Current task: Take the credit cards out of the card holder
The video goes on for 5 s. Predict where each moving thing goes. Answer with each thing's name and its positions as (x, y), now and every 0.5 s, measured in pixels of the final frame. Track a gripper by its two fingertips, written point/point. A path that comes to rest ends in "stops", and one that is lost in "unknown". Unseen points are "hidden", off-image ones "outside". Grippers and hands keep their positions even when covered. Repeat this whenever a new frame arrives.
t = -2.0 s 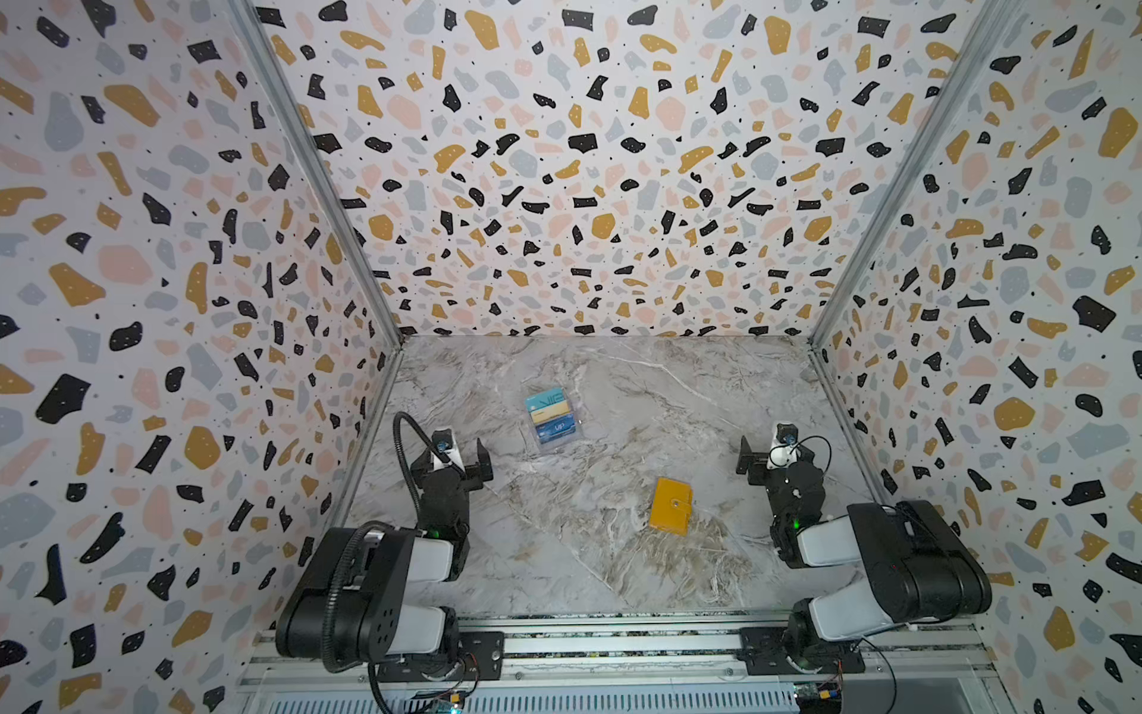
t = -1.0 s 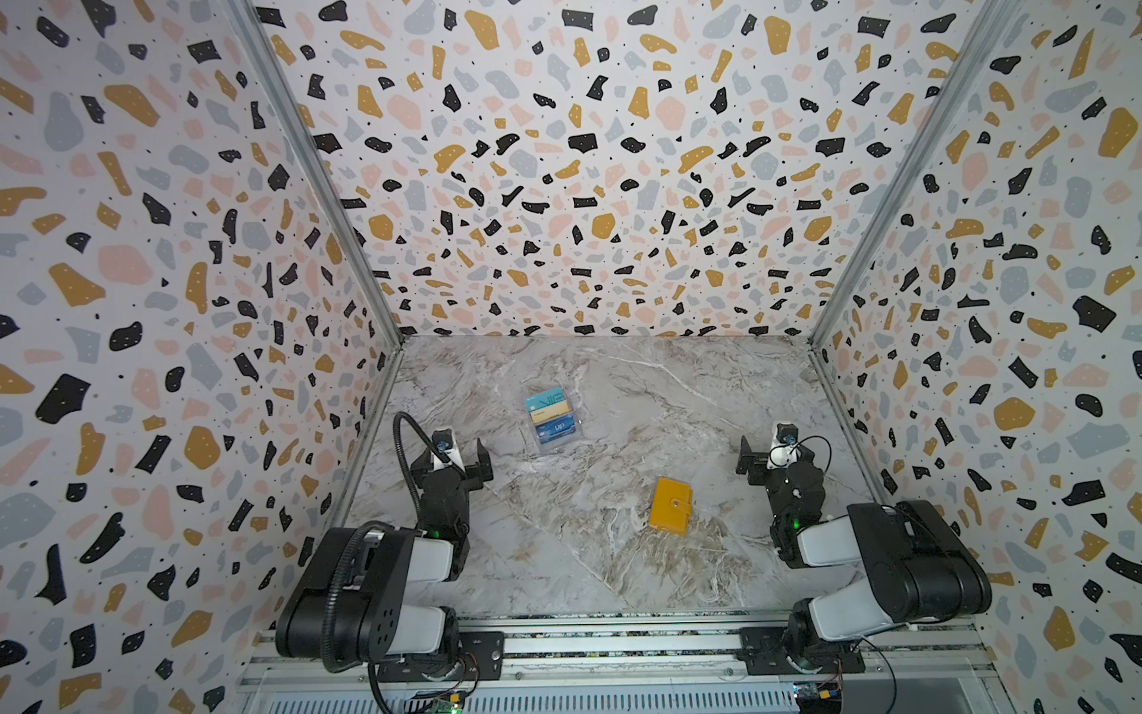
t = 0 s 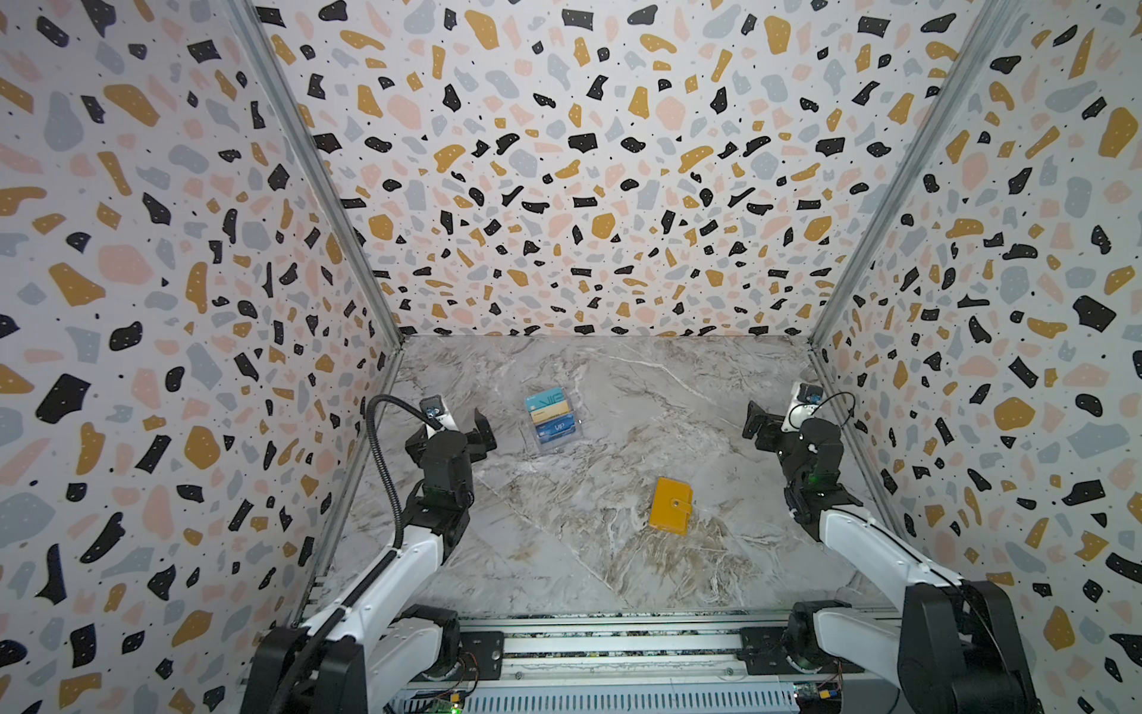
robot's left gripper: (427, 427)/(475, 413) (513, 445)/(553, 443) (571, 489)/(599, 492) (603, 501)/(624, 504) (641, 502)/(658, 506) (644, 507)/(661, 510) (650, 508)/(667, 510) (655, 508)/(670, 509) (662, 504)/(673, 504) (657, 513)/(666, 514) (658, 508)/(663, 508)
robot's right gripper: (754, 402)/(798, 411) (716, 432)/(750, 437) (693, 501)/(714, 504) (691, 509)/(704, 512) (686, 507)/(697, 511) (684, 513)/(692, 515) (682, 511)/(687, 513) (680, 510)/(684, 511) (680, 510)/(684, 511) (680, 513)/(684, 514) (681, 499)/(691, 500)

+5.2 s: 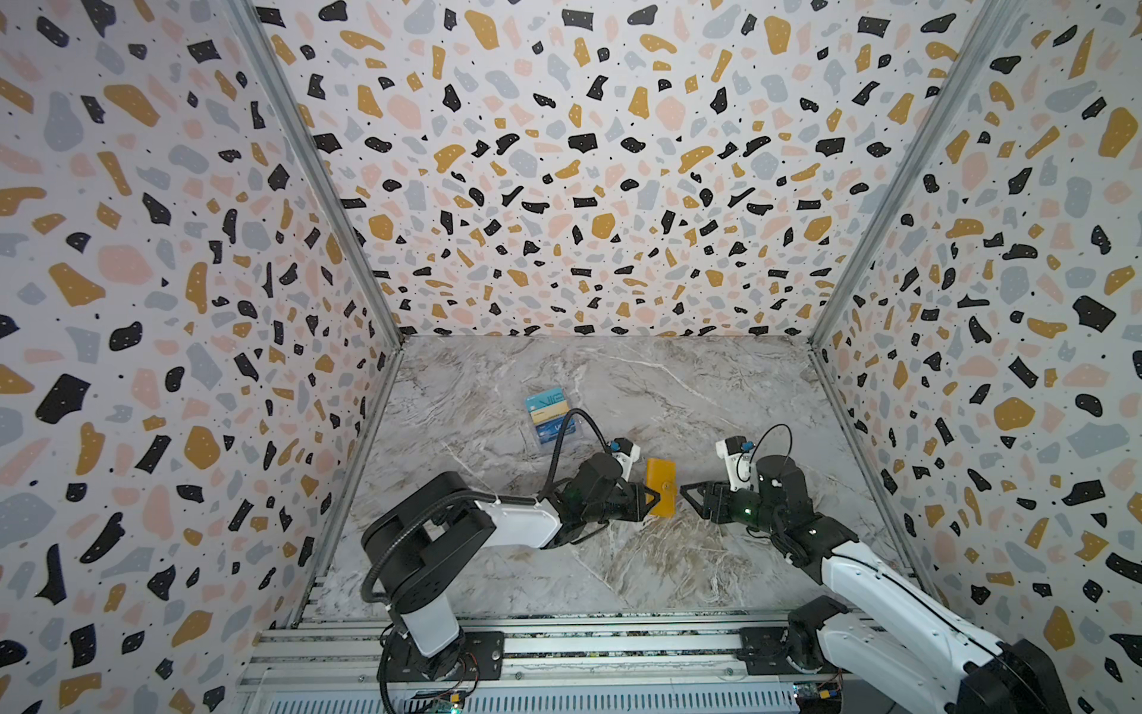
yellow card holder: (660, 489) (641, 469) (617, 466) (602, 469) (591, 472) (579, 476) (577, 476) (578, 475) (585, 472) (593, 468) (600, 465)
robot's left gripper: (655, 498)/(659, 498) (635, 481)/(640, 481) (612, 476)/(617, 477) (600, 486)/(605, 486) (581, 485)/(586, 486) (574, 487)/(579, 487) (575, 488)/(580, 488) (576, 486)/(581, 486) (581, 482)/(586, 482) (593, 477)/(598, 478) (594, 477)/(598, 477)
robot's right gripper: (682, 489)/(697, 489) (657, 478)/(673, 473) (618, 477)/(633, 474) (602, 468)/(616, 466) (580, 467)/(593, 464) (574, 468)/(585, 466) (579, 472)/(585, 471) (587, 472)/(588, 472) (610, 465)/(612, 464) (625, 463)/(632, 463) (641, 474)/(654, 473)

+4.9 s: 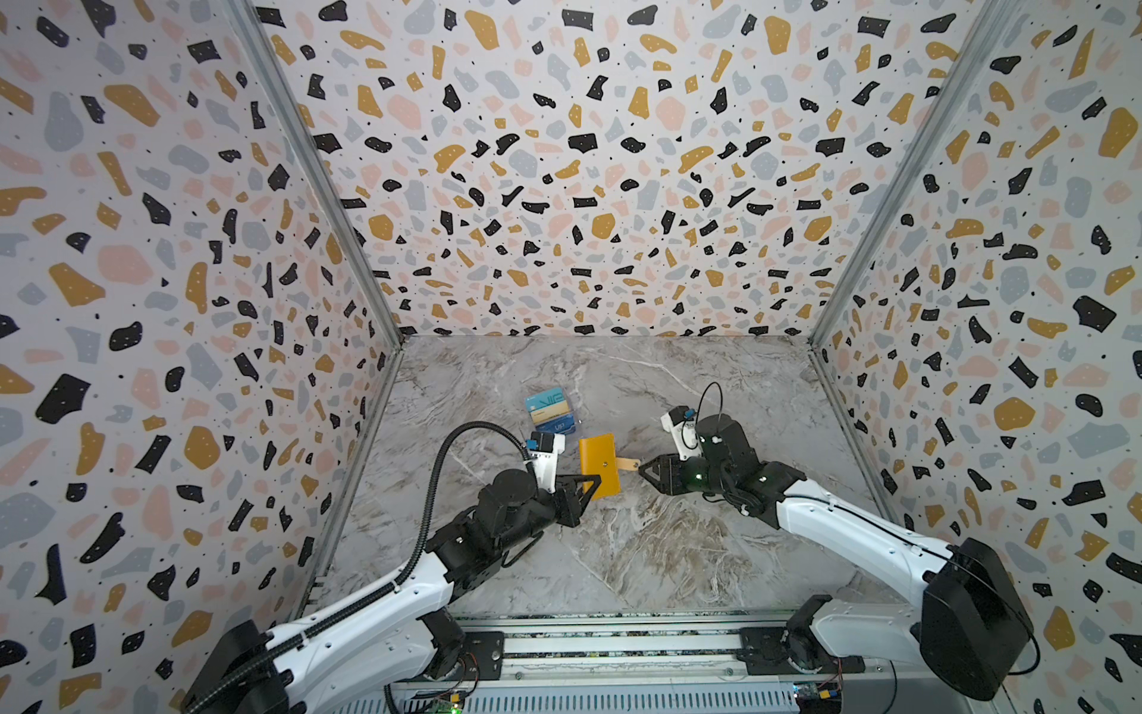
yellow card holder: (600, 466) (601, 461) (607, 462) (608, 462) (608, 462) (607, 464) (607, 476) (610, 480) (608, 483) (607, 503) (607, 514)
robot's left gripper: (593, 477)/(598, 478) (596, 472)/(600, 473) (602, 474)/(604, 475) (604, 475)/(606, 476) (605, 476)/(607, 476) (600, 476)/(606, 478) (574, 476)/(596, 479) (581, 487)/(604, 489) (586, 491)/(602, 492) (586, 512)/(587, 512) (577, 530)/(578, 530)
robot's right gripper: (640, 470)/(652, 468) (634, 491)/(642, 488) (633, 471)/(638, 468) (634, 463)/(637, 461) (629, 466)/(631, 464) (626, 468)/(626, 468) (629, 476)/(629, 475) (630, 480)/(631, 479) (632, 478)/(633, 478) (634, 493)/(635, 493) (635, 505)/(636, 505)

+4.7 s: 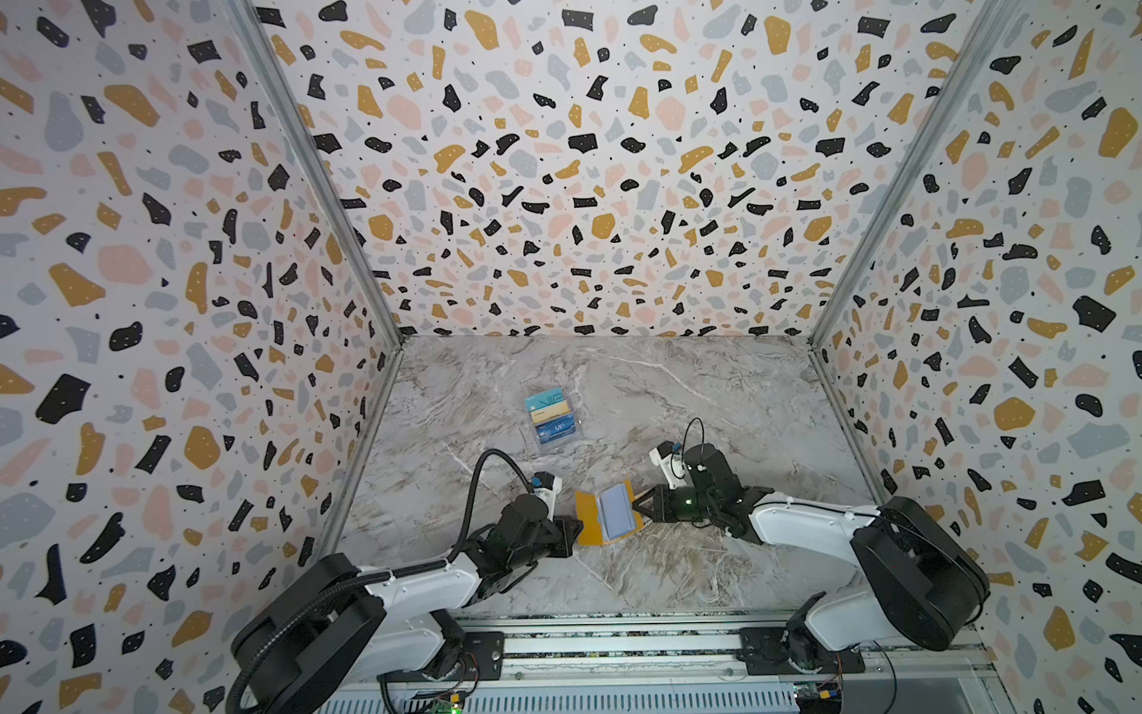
robot's right gripper: (634, 504)/(634, 504) (636, 508)/(642, 508) (643, 509)/(655, 509) (639, 490)/(661, 488) (628, 492)/(648, 489) (622, 507)/(641, 504) (619, 510)/(637, 507) (622, 511)/(641, 507) (620, 512)/(633, 510) (612, 509)/(624, 507) (598, 515)/(610, 511)

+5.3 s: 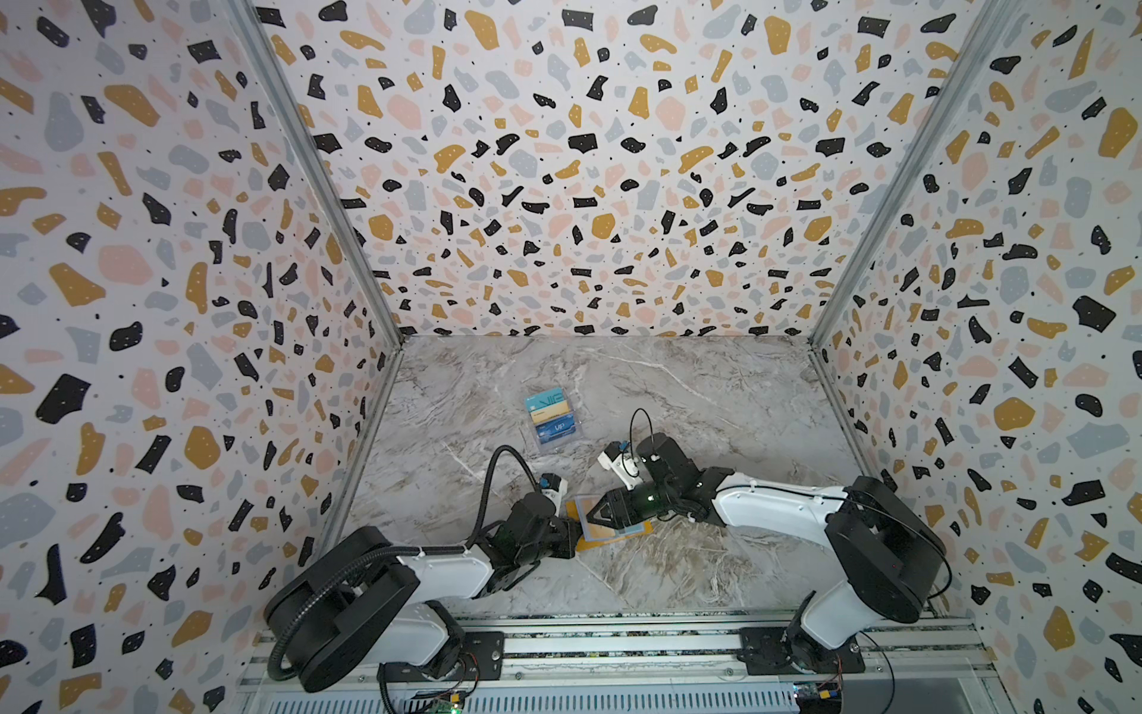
robot's right gripper: (587, 516)/(599, 513) (605, 506)/(620, 503) (615, 506)/(632, 503) (615, 512)/(632, 509) (616, 509)/(635, 507) (615, 511)/(634, 508) (612, 511)/(628, 510) (603, 505)/(616, 506) (591, 528)/(604, 528) (614, 501)/(633, 499) (618, 511)/(638, 509)

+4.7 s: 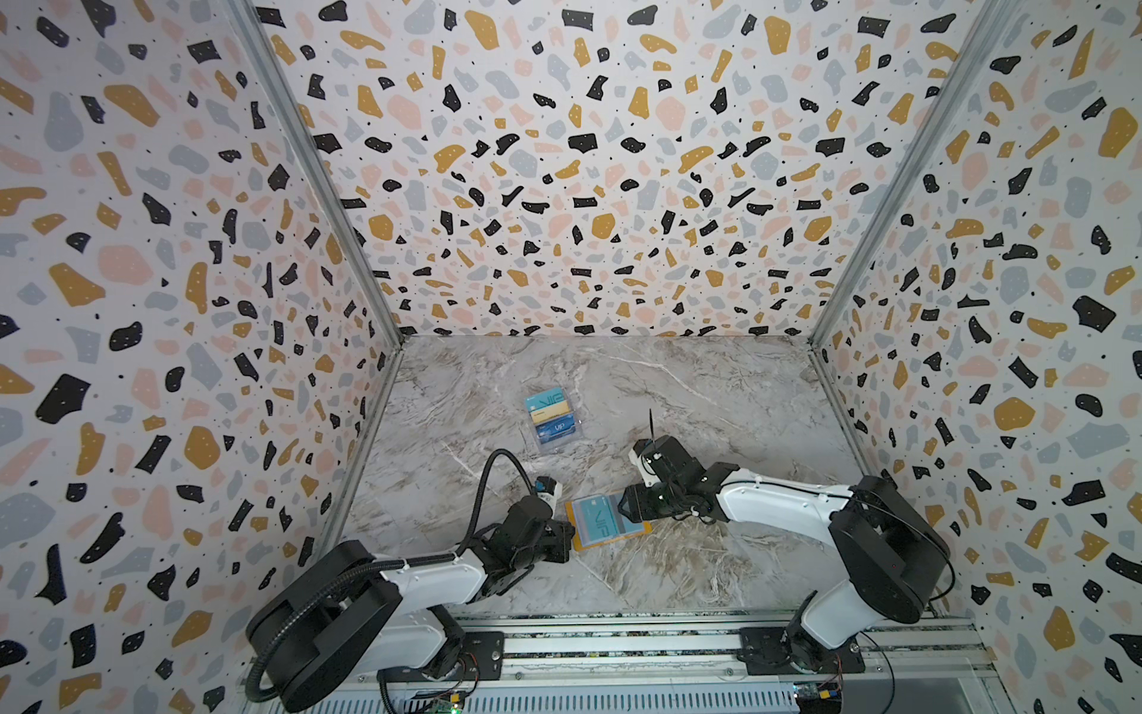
robot's right gripper: (618, 507)/(638, 505) (616, 510)/(635, 508) (616, 512)/(633, 513) (612, 507)/(626, 509) (596, 518)/(609, 518) (607, 508)/(620, 508) (612, 512)/(624, 512) (608, 515)/(618, 515) (606, 517)/(613, 518) stops

